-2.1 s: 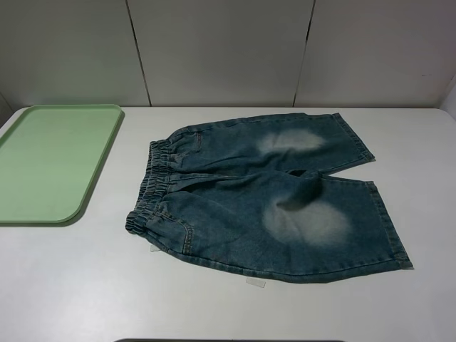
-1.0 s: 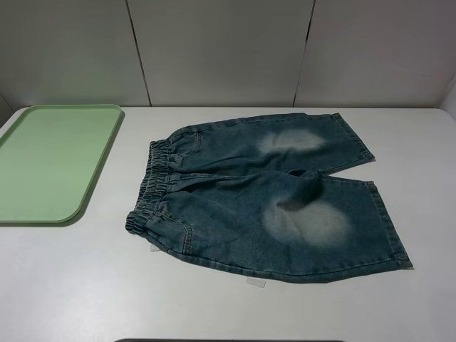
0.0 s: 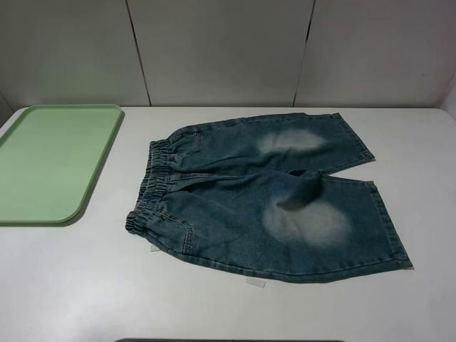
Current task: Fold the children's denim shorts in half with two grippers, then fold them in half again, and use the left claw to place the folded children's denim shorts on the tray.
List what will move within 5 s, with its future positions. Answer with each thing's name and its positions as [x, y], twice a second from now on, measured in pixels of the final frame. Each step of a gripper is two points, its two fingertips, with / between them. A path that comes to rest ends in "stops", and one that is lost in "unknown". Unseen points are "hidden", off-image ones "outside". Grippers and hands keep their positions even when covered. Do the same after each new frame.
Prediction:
left gripper: outside [21, 268]/[18, 188] [44, 266]/[39, 190] [55, 268]/[55, 199] [66, 265]/[64, 197] [68, 264]/[66, 196] [68, 264]/[66, 196] [68, 264]/[66, 196] [68, 264]/[66, 196] [70, 262]/[67, 195] [90, 254]/[88, 191]
right gripper: outside [385, 231]/[409, 161] [357, 254]/[361, 189] [356, 261]/[353, 204] [366, 262]/[362, 209] [372, 271]/[368, 217] [375, 273]/[370, 219] [376, 275]/[371, 222] [375, 267]/[371, 231] [371, 252]/[370, 244] [370, 249]/[370, 244]

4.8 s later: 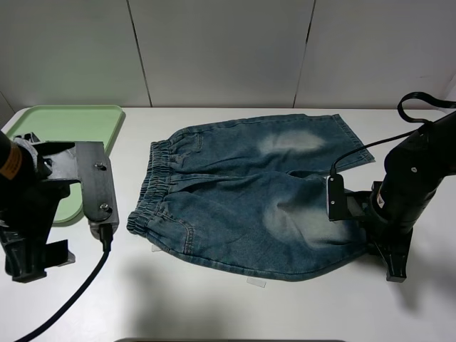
blue denim shorts: [264, 198] [264, 198] [264, 198] [264, 198] [264, 197] [264, 196] [264, 195] [262, 193] [260, 185] [253, 180] [247, 174]
left gripper: [74, 259]/[70, 194] [112, 253]/[110, 192] [144, 256]/[142, 200] [177, 259]/[175, 207] [178, 244]/[178, 225] [178, 236]/[178, 230] [178, 234]/[178, 229] [171, 223]/[171, 219] [161, 214]/[161, 210] [147, 211]/[147, 206] [143, 206]/[143, 202]
right gripper: [370, 249]/[370, 244] [370, 249]/[370, 244] [370, 249]/[370, 244] [370, 249]/[370, 244] [370, 249]/[370, 244] [370, 249]/[370, 244] [369, 249]/[369, 244] [365, 239]/[366, 234] [382, 227]/[382, 222] [393, 209]/[393, 204] [387, 175]/[387, 170]

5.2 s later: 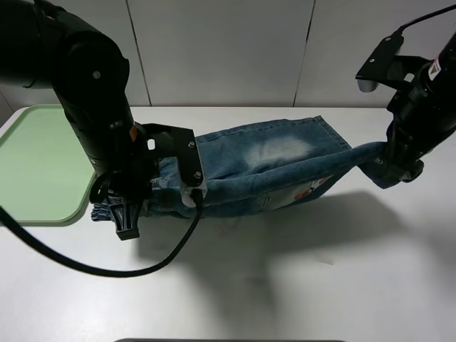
blue denim shorts: [247, 172] [244, 168] [237, 165] [237, 165] [237, 164] stops
left gripper: [145, 204]/[145, 199] [152, 185]/[150, 181] [156, 177]/[155, 173] [163, 166]/[161, 163] [163, 167]/[162, 163] [162, 169]/[164, 161] [157, 179]/[163, 156] [145, 176]/[153, 146] [120, 157]/[128, 131] [39, 120]/[47, 100] outside
right gripper: [383, 161]/[383, 157] [352, 140]/[353, 136] [323, 118]/[326, 115] [317, 126]/[319, 124] [316, 121]/[319, 119] [324, 119]/[328, 117] [327, 122]/[345, 108] [329, 124]/[359, 99] [330, 124]/[366, 96] [328, 128]/[367, 103] [323, 127]/[364, 103]

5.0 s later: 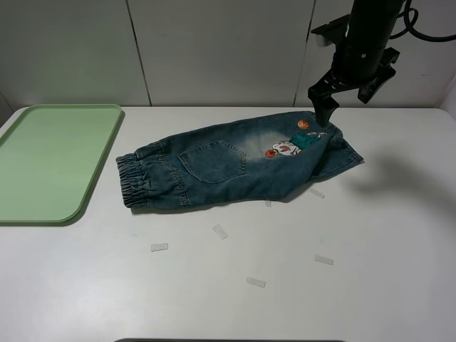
blue denim shorts: [237, 161] [237, 161] [237, 161] [237, 161] [237, 161] [237, 161] [237, 161] [238, 161] [244, 160] [266, 156] [297, 149]
right gripper: [323, 127]/[364, 103] [318, 125]/[360, 103] [315, 122]/[357, 100] [311, 117]/[353, 98] [313, 131]/[353, 114] [315, 144]/[352, 130] [311, 150]/[345, 137] [312, 149]/[340, 139] [321, 143]/[330, 139] [344, 126]/[350, 124] [371, 104]/[375, 102]

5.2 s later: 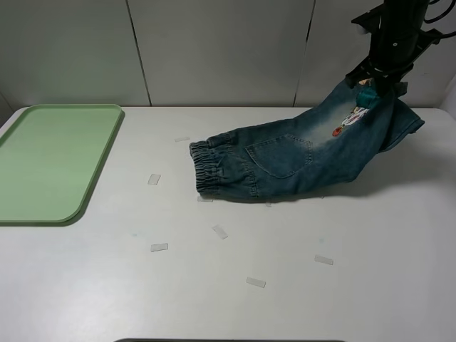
blue denim shorts: [308, 146] [327, 140] [322, 141] [308, 146] [294, 152] [285, 158] [281, 162] stops
right gripper: [380, 95]/[384, 93] [397, 84]/[401, 82] [381, 83]/[385, 80] [342, 82]/[346, 80] [311, 99]/[315, 97] [289, 114]/[294, 112] [262, 123]/[289, 115] [239, 117]/[293, 104] [249, 103]/[310, 91] [308, 129]/[380, 119] [368, 156]/[450, 147]

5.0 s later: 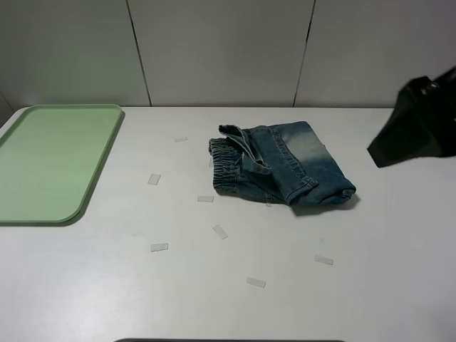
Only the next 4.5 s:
left gripper: outside outside outside outside outside outside outside outside [88, 147]/[150, 144] [171, 154]/[230, 149]

